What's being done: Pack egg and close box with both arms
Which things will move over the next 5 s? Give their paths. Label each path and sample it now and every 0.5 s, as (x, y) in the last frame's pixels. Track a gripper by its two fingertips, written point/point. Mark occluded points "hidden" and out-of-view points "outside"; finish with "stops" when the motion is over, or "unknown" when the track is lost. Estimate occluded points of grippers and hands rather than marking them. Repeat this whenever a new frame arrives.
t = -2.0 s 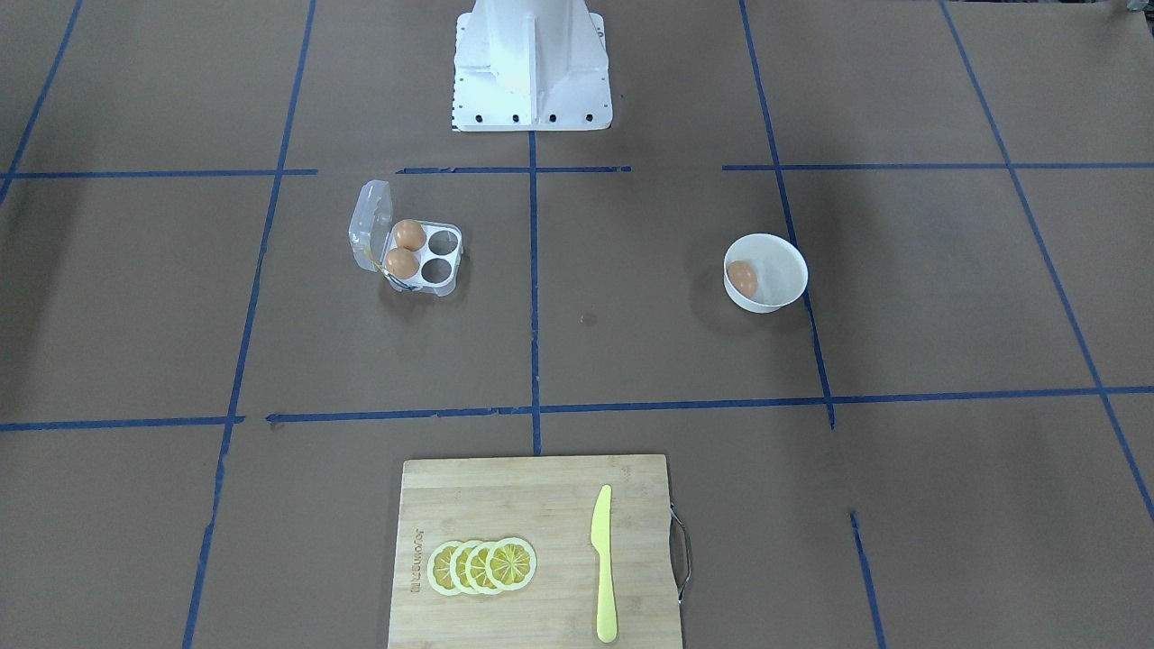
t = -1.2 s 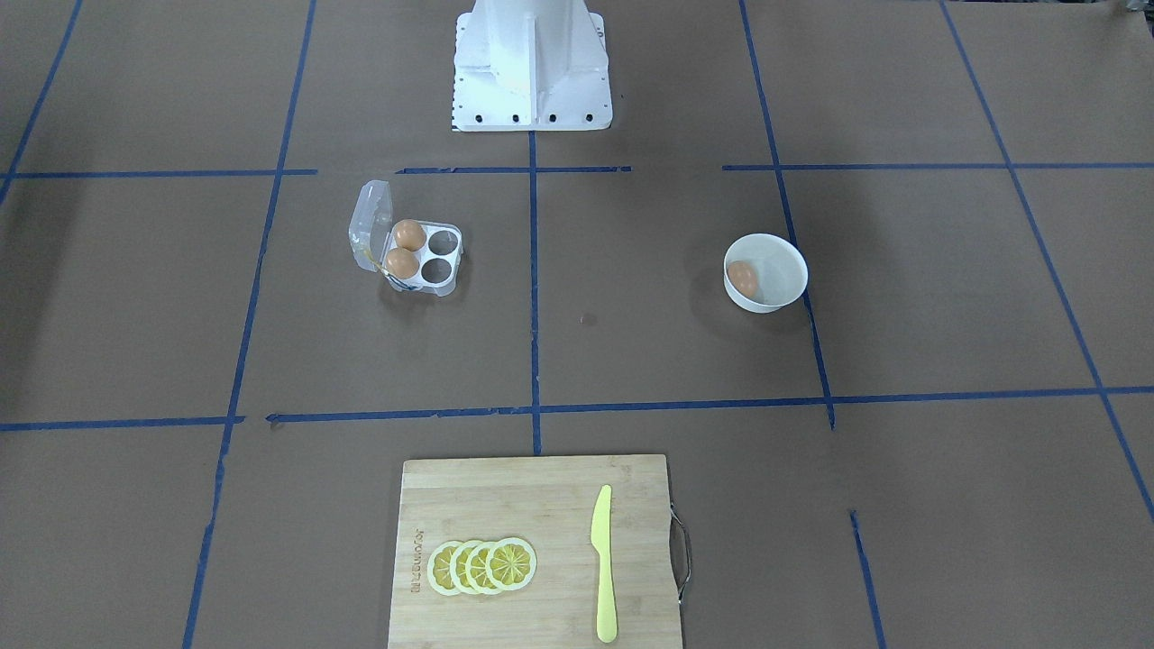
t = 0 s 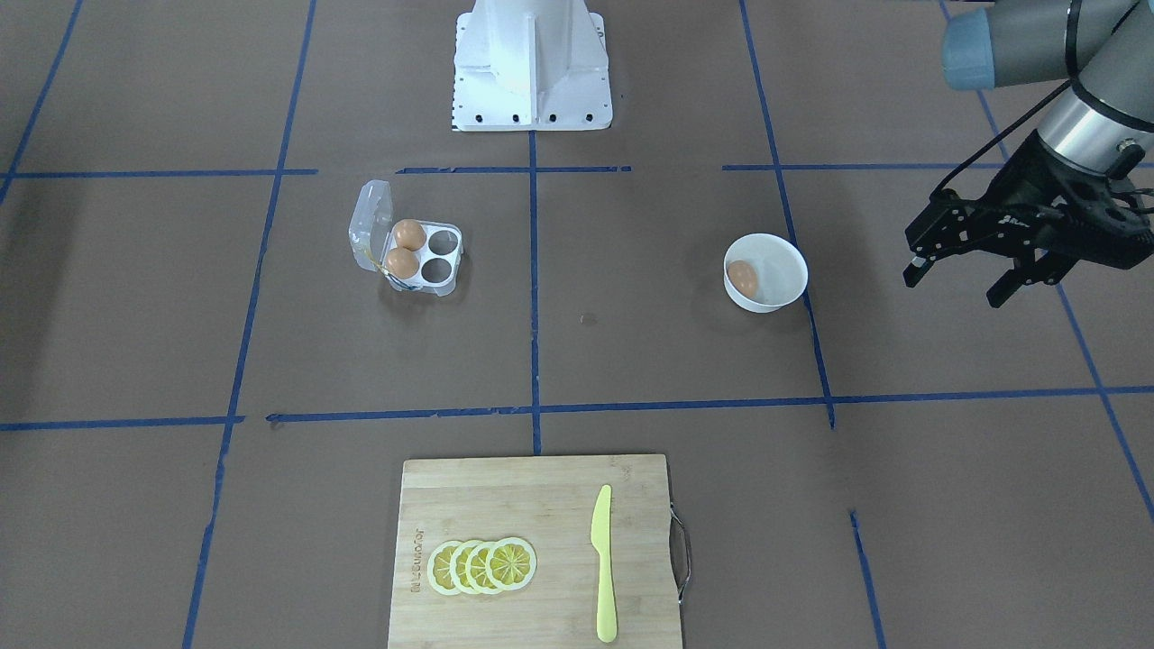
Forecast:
robot's left gripper: (987, 303)/(910, 283) (876, 276)/(814, 279) (825, 257)/(768, 265) (798, 249)/(751, 257) (787, 260)/(746, 266) (783, 268)/(742, 275) (777, 271)/(736, 278) (770, 268)/(730, 275) (770, 272)/(731, 280) stops

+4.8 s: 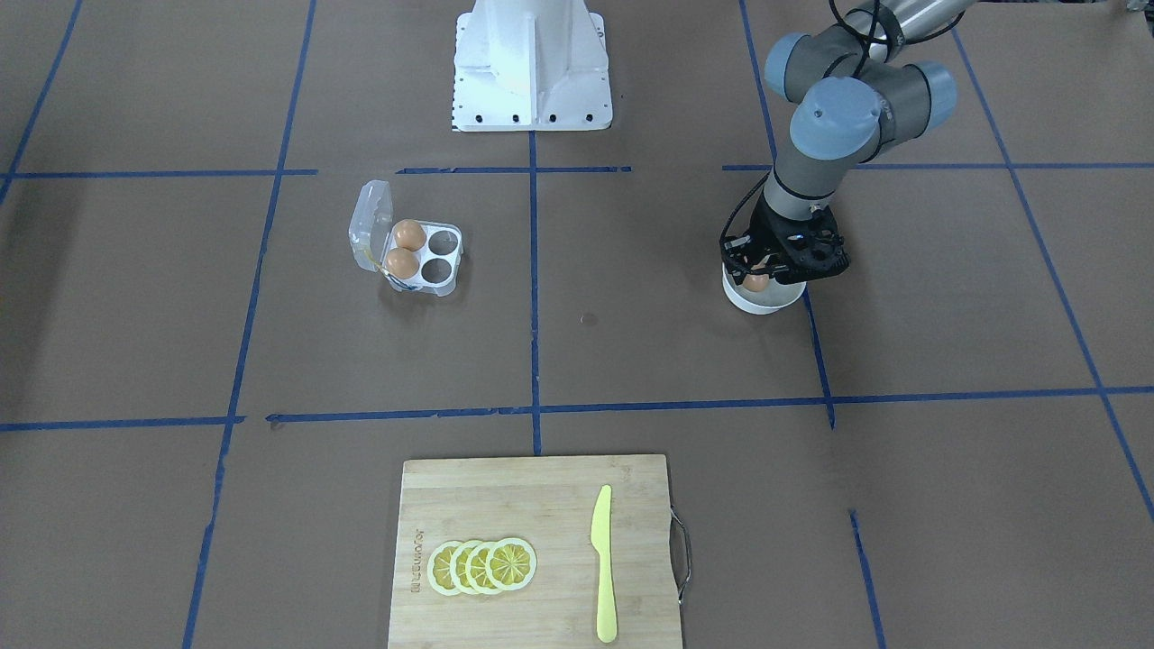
brown egg: (756, 276) (768, 259) (750, 249) (630, 245) (499, 240) (466, 240) (442, 241) (430, 246) (431, 255) (432, 264) (433, 267)
robot's left gripper: (766, 275)/(738, 281) (776, 266)/(747, 271) (764, 248)/(733, 253) (651, 261)/(618, 260) (515, 251)/(483, 242) (453, 259)/(422, 250) (443, 253)/(413, 243) (450, 251)/(407, 237) (458, 250)/(398, 229) (516, 273)/(451, 255) (616, 279)/(544, 265)
robot's right gripper: outside outside outside outside outside outside outside outside outside outside (31, 257)/outside

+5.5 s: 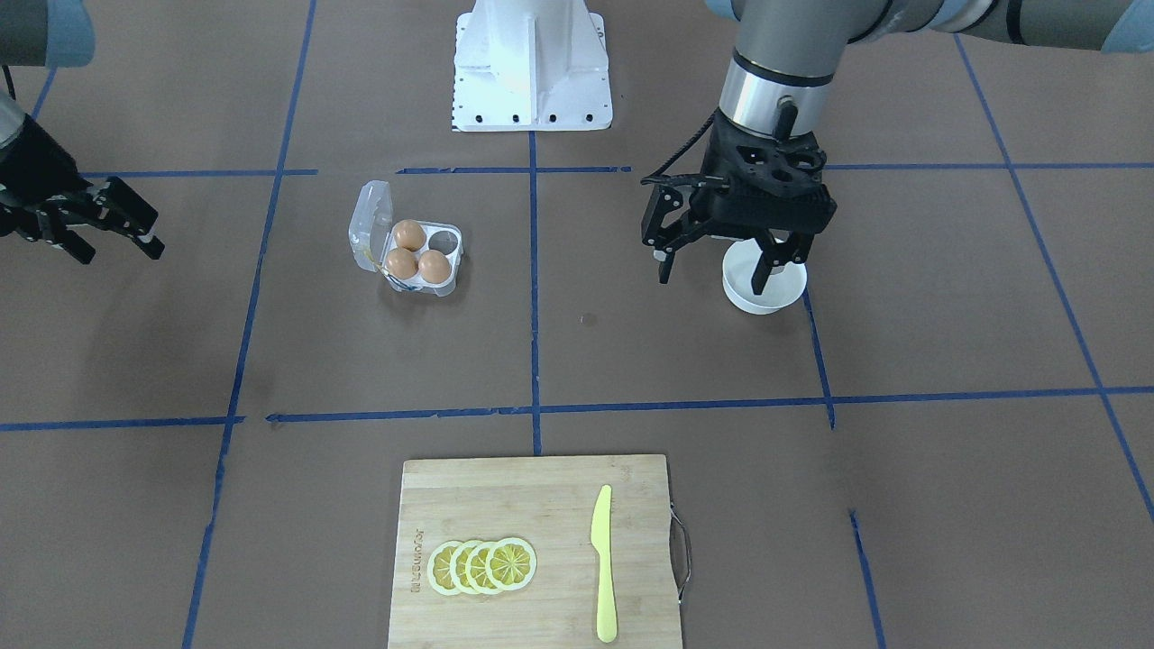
robot's left gripper: (750, 290)/(665, 279) (915, 297)/(816, 284) (1004, 307)/(899, 293) (1033, 311)/(925, 298) (1039, 312)/(932, 299) (1040, 302)/(944, 291) outside/(1078, 296) outside outside outside outside
robot's right gripper: (160, 254)/(94, 259) (304, 225)/(252, 229) (326, 217)/(312, 218) (383, 215)/(383, 215) (453, 209)/(453, 209) (471, 193)/(443, 199) (409, 218)/(341, 229) (222, 275)/(139, 283) outside outside outside

